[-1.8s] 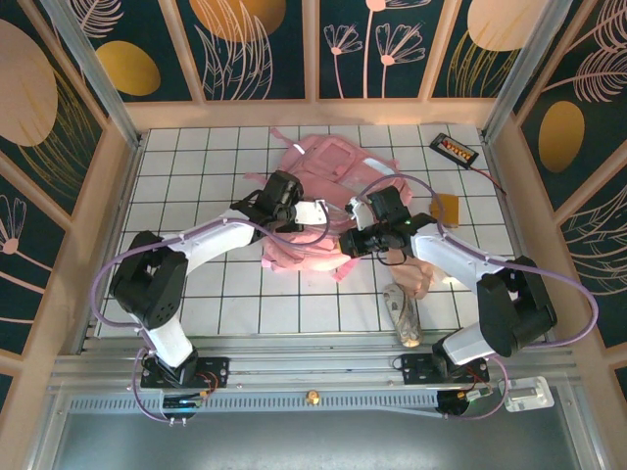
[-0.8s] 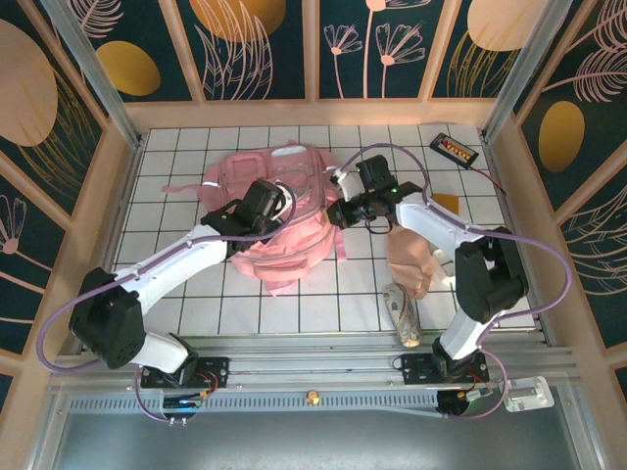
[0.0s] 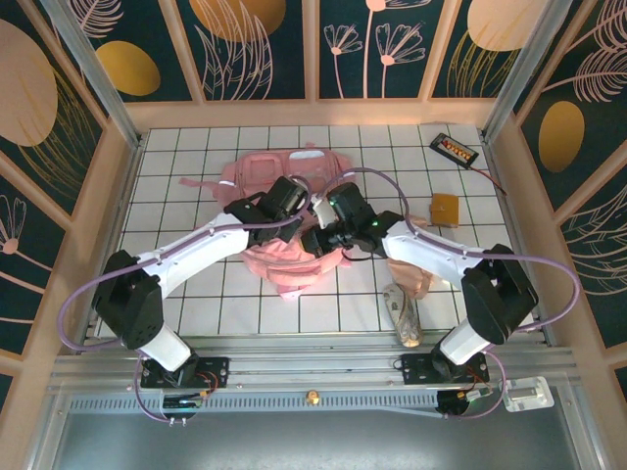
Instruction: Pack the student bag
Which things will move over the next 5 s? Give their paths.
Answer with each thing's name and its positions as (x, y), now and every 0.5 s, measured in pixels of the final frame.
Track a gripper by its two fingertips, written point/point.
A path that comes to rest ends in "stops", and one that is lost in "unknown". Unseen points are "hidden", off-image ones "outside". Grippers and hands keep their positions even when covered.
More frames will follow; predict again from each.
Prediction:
pink backpack: (287, 216) (294, 216) (300, 216) (304, 215) (310, 220) (313, 222) (312, 222) (306, 219) (303, 218) stops
robot's left gripper: (284, 215)/(284, 215) (299, 216)/(299, 216) (312, 215)/(312, 215) (311, 213)/(311, 213) (320, 215)/(320, 215) (317, 217)/(317, 217) (317, 218)/(317, 219) (280, 227)/(308, 237) (292, 263)/(311, 264) (294, 256)/(310, 256) (301, 255)/(316, 255)
robot's right gripper: (301, 245)/(301, 245) (311, 246)/(311, 245) (303, 259)/(303, 258) (292, 261)/(303, 258) (326, 237)/(342, 238) (347, 215)/(362, 225) (338, 203)/(341, 205) (326, 191)/(327, 192) stops

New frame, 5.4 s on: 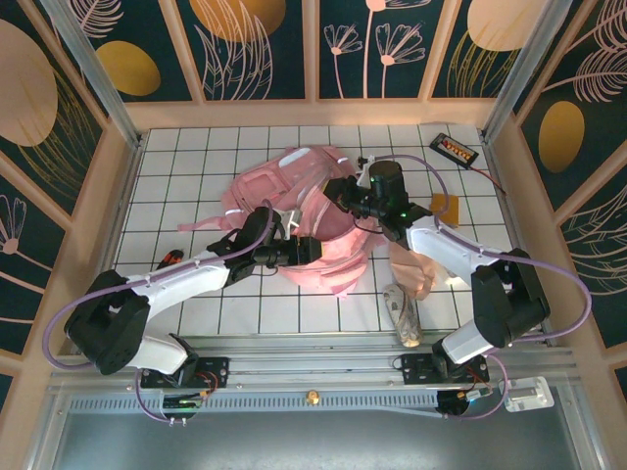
robot's left gripper: (310, 250)/(322, 249) (309, 250)/(318, 250) (312, 250)/(312, 250) (286, 252)/(286, 252) (253, 251)/(253, 251) (239, 234)/(239, 234) (210, 196)/(248, 200) (281, 214)/(312, 240) (290, 206)/(312, 221) (303, 214)/(303, 214) (303, 215)/(303, 215)

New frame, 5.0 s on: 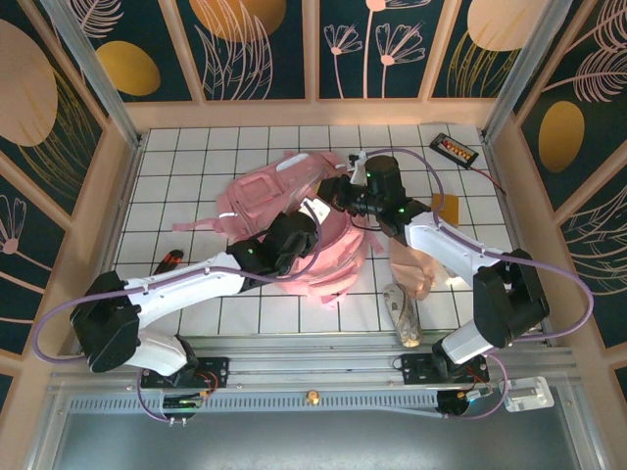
peach fabric pencil case: (411, 257) (411, 257) (411, 257) (411, 257) (411, 257) (411, 257) (413, 257) (408, 237) (405, 203) (383, 201) (344, 213)
robot's left gripper: (303, 215)/(303, 215) (300, 212)/(300, 212) (300, 209)/(300, 209) (303, 211)/(303, 211) (304, 212)/(304, 212) (303, 212)/(303, 212) (303, 212)/(303, 212) (302, 213)/(302, 213) (303, 210)/(303, 210) (306, 203)/(306, 203) (311, 196)/(311, 196)
robot's right gripper: (315, 190)/(316, 191) (314, 185)/(333, 192) (370, 194)/(399, 201) (403, 252)/(427, 263) (385, 250)/(412, 253) (386, 255)/(407, 252) (394, 256)/(406, 253) (400, 246)/(400, 246) (408, 184)/(409, 184) (389, 202)/(389, 202) (349, 210)/(349, 210)

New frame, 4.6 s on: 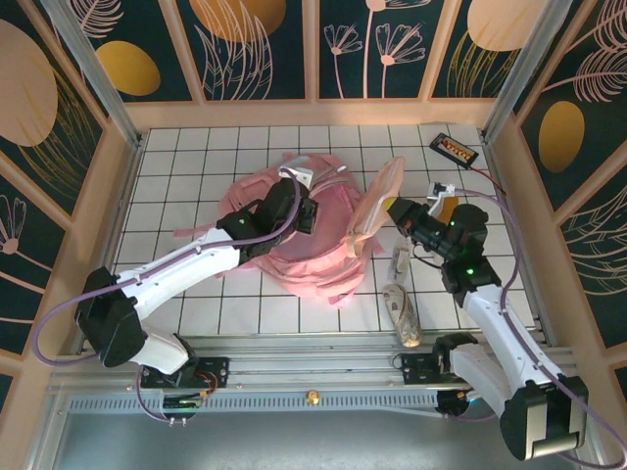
peach fabric pencil case: (375, 206) (336, 215) (312, 215) (317, 220) (321, 223) (313, 212) (307, 206) stops
robot's right gripper: (384, 203)/(384, 203) (344, 211)/(344, 211) (317, 211)/(317, 211) (313, 210)/(313, 210) (334, 231)/(334, 231) (318, 218)/(319, 219) (307, 206)/(321, 219) (322, 201)/(343, 213) (385, 237)/(414, 250) (375, 292)/(411, 294) (376, 308)/(412, 308)

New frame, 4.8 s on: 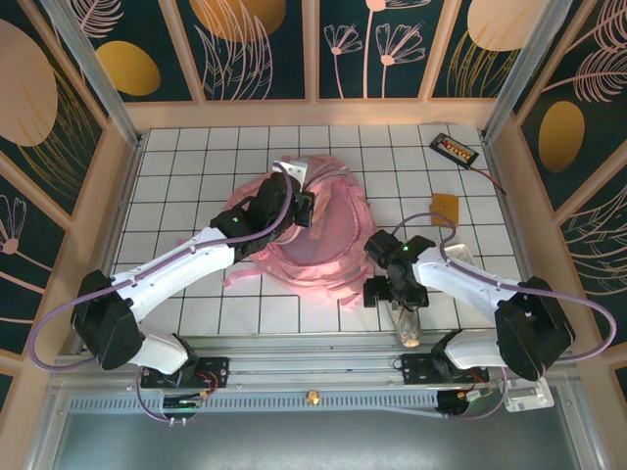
grey patterned pouch: (402, 314) (403, 314) (400, 312) (387, 307) (388, 308) (375, 271) (361, 233) (336, 223) (320, 229) (317, 233) (318, 237)
robot's right gripper: (374, 304)/(410, 304) (380, 308)/(414, 308) (391, 305)/(408, 306) (386, 265)/(405, 270) (374, 298)/(407, 304) (375, 295)/(395, 298) (364, 222)/(378, 232) (327, 209)/(337, 222) (312, 208)/(329, 229) (325, 206)/(346, 224) (358, 216)/(382, 231)

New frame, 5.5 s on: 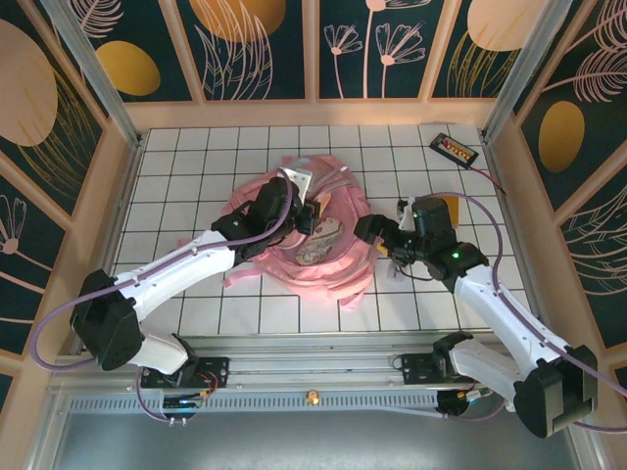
robot's left gripper: (315, 204)/(315, 204) (315, 204)/(335, 210) (289, 192)/(320, 197) (234, 233)/(259, 223) (238, 231)/(260, 225) (239, 223)/(258, 232) (253, 241)/(262, 257) (255, 240)/(263, 258) (256, 239)/(263, 255) (249, 229)/(258, 245) (244, 225)/(254, 239)
robot's right gripper: (355, 230)/(377, 245) (353, 230)/(376, 246) (355, 233)/(378, 249) (339, 261)/(364, 274) (343, 259)/(364, 270) (339, 248)/(355, 258) (337, 247)/(353, 257) (335, 240)/(348, 250) stops

